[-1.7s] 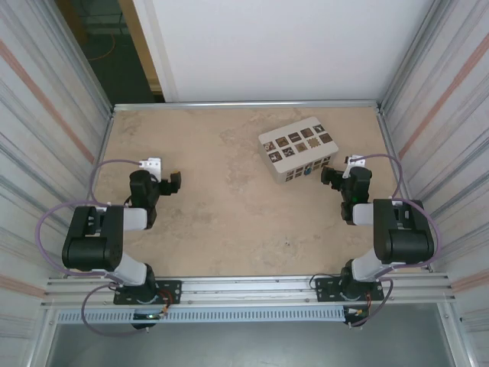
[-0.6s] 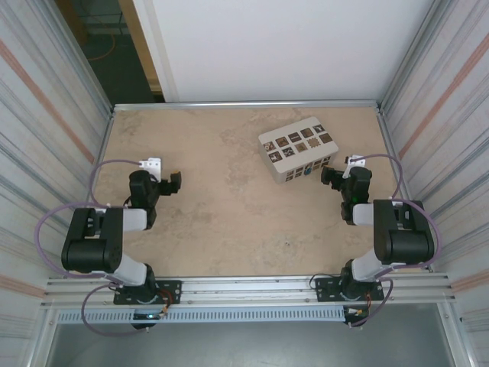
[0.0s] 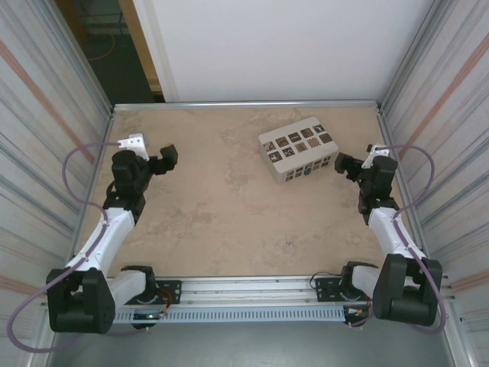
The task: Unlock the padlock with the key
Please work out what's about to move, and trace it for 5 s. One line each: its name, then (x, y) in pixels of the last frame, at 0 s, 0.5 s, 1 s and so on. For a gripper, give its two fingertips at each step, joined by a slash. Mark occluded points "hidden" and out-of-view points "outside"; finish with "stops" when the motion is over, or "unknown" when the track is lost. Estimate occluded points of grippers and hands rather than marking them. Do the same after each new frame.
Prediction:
white box with picture tiles: (298, 149) (298, 149) (298, 149) (298, 149) (282, 155) (267, 161) (259, 164) (256, 166) (253, 167) stops
small blue padlock: (307, 171) (307, 171) (307, 171) (307, 171) (288, 178) (270, 185) (260, 188) (256, 190) (252, 192) stops
robot's left gripper: (145, 150)/(171, 146) (211, 155)/(232, 153) (249, 157)/(268, 155) (264, 162)/(282, 158) (260, 164)/(279, 160) (239, 167)/(258, 161) (220, 167)/(240, 160) (213, 165)/(232, 158) (196, 175)/(216, 172) (187, 190)/(208, 187) (186, 190)/(207, 187)
robot's right gripper: (343, 155)/(368, 162) (344, 142)/(361, 154) (331, 137)/(345, 149) (320, 138)/(333, 148) (312, 146)/(325, 154) (289, 162)/(304, 168) (268, 177)/(284, 182) (273, 181)/(295, 186) (280, 207)/(301, 207) (281, 240)/(297, 238) (284, 242)/(294, 241)

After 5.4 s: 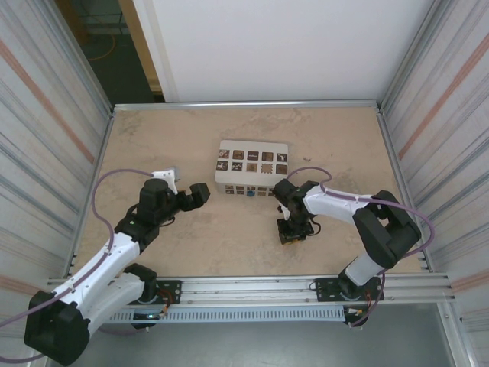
small silver key: hidden hidden (283, 232) (276, 200) (279, 188) (283, 177) (283, 177) (282, 178) (268, 174) (243, 174) (237, 186)
robot's left gripper: (186, 191)/(207, 187) (186, 191)/(207, 187) (185, 190)/(207, 186) (201, 178)/(219, 176) (241, 176)/(256, 179) (266, 179)/(277, 180) (276, 180)/(281, 180) (279, 180)/(281, 180) (272, 178)/(272, 178) (236, 172)/(236, 172) (234, 186)/(234, 187)
robot's right gripper: (285, 242)/(291, 241) (288, 242)/(289, 242) (285, 230)/(285, 230) (279, 196)/(279, 196) (285, 175)/(285, 175) (286, 175)/(286, 175) (286, 175)/(286, 175) (285, 177)/(285, 177) (284, 173)/(288, 177) (278, 178)/(286, 176) (253, 187)/(257, 182)

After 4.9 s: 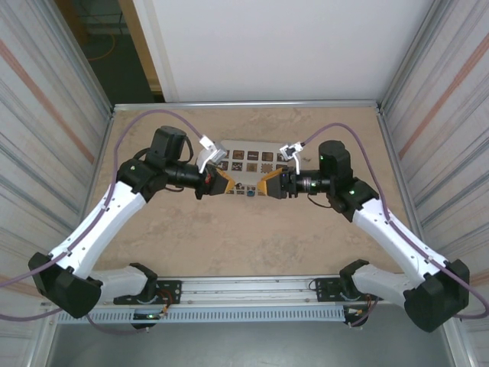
small silver key: (237, 186) (238, 188) (238, 188) (239, 182) (239, 171) (235, 166) (235, 165) (235, 166) (233, 169) (231, 172) (235, 171)
robot's left gripper: (234, 185)/(234, 185) (234, 188)/(234, 188) (234, 188)/(234, 189) (221, 170)/(227, 180) (222, 170)/(231, 175) (228, 161)/(235, 163) (233, 160)/(235, 160) (234, 160)/(234, 160) (229, 162)/(229, 162) (232, 170)/(232, 170) (232, 170)/(232, 170)
robot's right gripper: (258, 184)/(262, 180) (242, 191)/(244, 187) (239, 191)/(239, 190) (240, 186)/(240, 186) (242, 165)/(242, 165) (238, 164)/(238, 164) (238, 165)/(238, 165) (237, 166)/(239, 166) (242, 171)/(244, 169) (233, 173)/(235, 171) (233, 174)/(234, 173)

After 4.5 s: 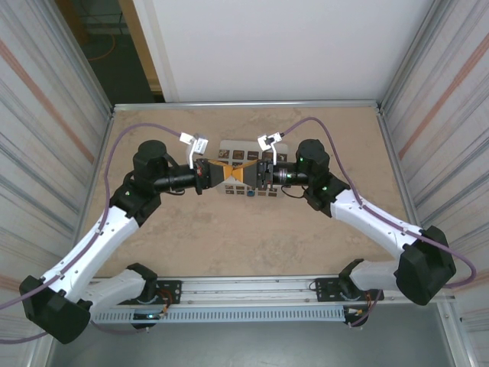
small silver key: (231, 172) (235, 171) (240, 170) (254, 170) (269, 170) (267, 168) (262, 174) stops
robot's left gripper: (232, 170)/(232, 170) (232, 170)/(232, 170) (231, 169)/(231, 169) (215, 175)/(224, 179) (223, 194)/(234, 196) (228, 191)/(239, 194) (222, 181)/(233, 183) (226, 192)/(238, 197) (233, 192)/(246, 198) (239, 190)/(250, 195) (243, 189)/(251, 193)
robot's right gripper: (233, 173)/(235, 171) (233, 174)/(234, 173) (234, 175)/(234, 175) (263, 171)/(263, 171) (273, 173)/(273, 173) (270, 171)/(270, 171) (264, 177)/(264, 177) stops

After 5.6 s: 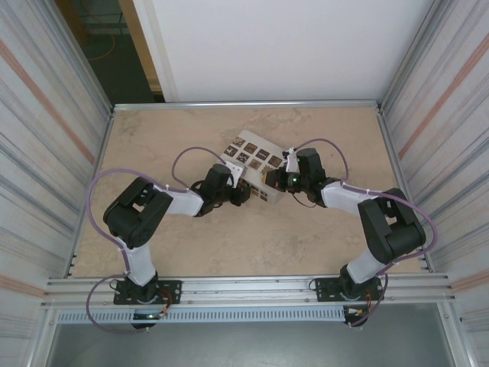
small silver key: (261, 176) (261, 176) (262, 191) (264, 206) (262, 209) (258, 203) (256, 201) (255, 199) (255, 198) (254, 195) (253, 191)
robot's left gripper: (245, 188)/(250, 191) (246, 189)/(250, 190) (248, 196)/(252, 196) (249, 197)/(253, 196) (249, 198)/(253, 197) (249, 198)/(253, 197) (249, 198)/(253, 197) (250, 198)/(253, 197) (250, 197)/(254, 195) (250, 194)/(253, 193) (248, 189)/(252, 188)
robot's right gripper: (263, 179)/(263, 179) (263, 179)/(264, 179) (271, 191)/(271, 191) (267, 218)/(267, 218) (264, 214)/(264, 214) (259, 208)/(259, 208) (258, 206)/(259, 206) (258, 205)/(258, 204) (258, 201)/(258, 201) (257, 198)/(257, 198) (255, 193)/(255, 193)

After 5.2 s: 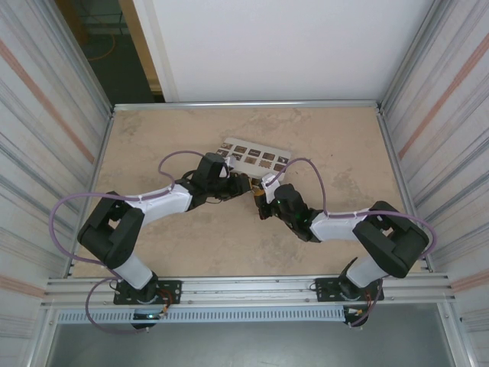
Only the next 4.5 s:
small silver key: (253, 189) (252, 189) (252, 188) (252, 191) (252, 194) (253, 196) (254, 199) stops
robot's left gripper: (248, 189)/(252, 188) (248, 189)/(252, 188) (248, 189)/(252, 188) (245, 196)/(255, 192) (230, 187)/(248, 184) (206, 195)/(219, 188) (214, 204)/(222, 194) (231, 209)/(237, 199) (237, 206)/(241, 197) (243, 205)/(245, 198)
robot's right gripper: (255, 193)/(255, 193) (253, 192)/(253, 192) (253, 191)/(253, 191) (255, 195)/(255, 195) (254, 197)/(254, 196) (255, 196)/(255, 196) (254, 199)/(254, 199) (254, 202)/(254, 202) (253, 203)/(253, 203) (250, 204)/(250, 205)

